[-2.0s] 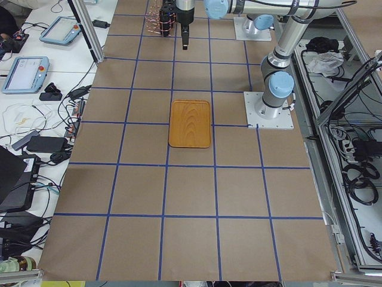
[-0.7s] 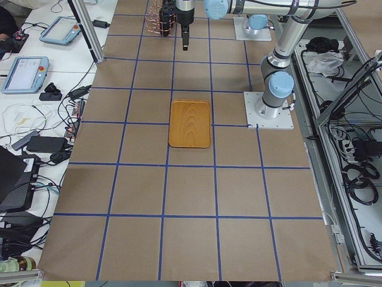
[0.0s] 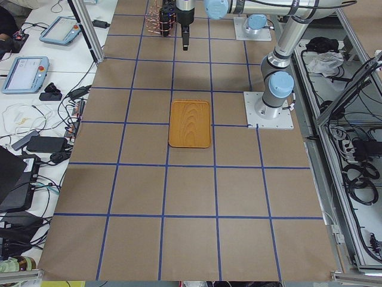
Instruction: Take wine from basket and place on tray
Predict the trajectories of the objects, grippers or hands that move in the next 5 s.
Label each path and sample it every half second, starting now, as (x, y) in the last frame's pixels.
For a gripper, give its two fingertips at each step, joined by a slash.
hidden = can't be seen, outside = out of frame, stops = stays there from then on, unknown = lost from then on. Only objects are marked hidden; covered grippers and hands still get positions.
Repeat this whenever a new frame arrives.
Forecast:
dark wine bottle: hidden hidden hidden hidden hidden hidden hidden hidden (186, 33) (186, 39) (187, 48)
robot's right gripper: outside outside outside outside (171, 0)/outside outside outside outside (185, 9)/(186, 5) (187, 32)/(189, 29) (189, 41)/(190, 38)

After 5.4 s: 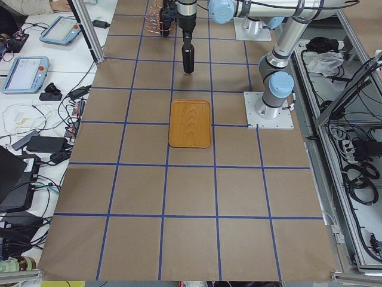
robot's left gripper: (187, 55)/(187, 43) (187, 58)/(187, 46) (187, 60)/(187, 49) (187, 61)/(186, 50) (185, 55)/(184, 43) (191, 40)/(192, 29) (192, 42)/(194, 31) (190, 48)/(192, 38) (192, 49)/(194, 41) (194, 48)/(195, 43) (195, 46)/(196, 42)
robot's right gripper: (189, 43)/(191, 40) (190, 44)/(192, 41) (190, 46)/(193, 41) (179, 23)/(183, 14) outside outside outside outside outside stops

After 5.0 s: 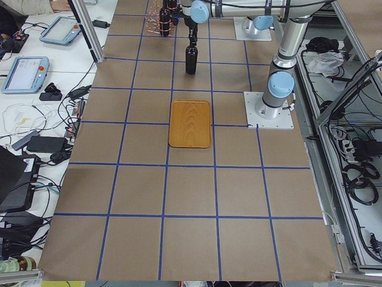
dark wine bottle: (192, 57) (187, 68) (183, 78) (180, 88) (182, 96) (185, 103) (187, 109) stops
robot's left gripper: (195, 46)/(196, 42) (190, 42)/(190, 39) (184, 57)/(184, 53) (185, 81)/(185, 76) (189, 94)/(189, 89) (190, 98)/(190, 93) (189, 99)/(190, 88) (185, 84)/(184, 70) (187, 51)/(187, 39) (192, 38)/(194, 27) (191, 38)/(193, 26)

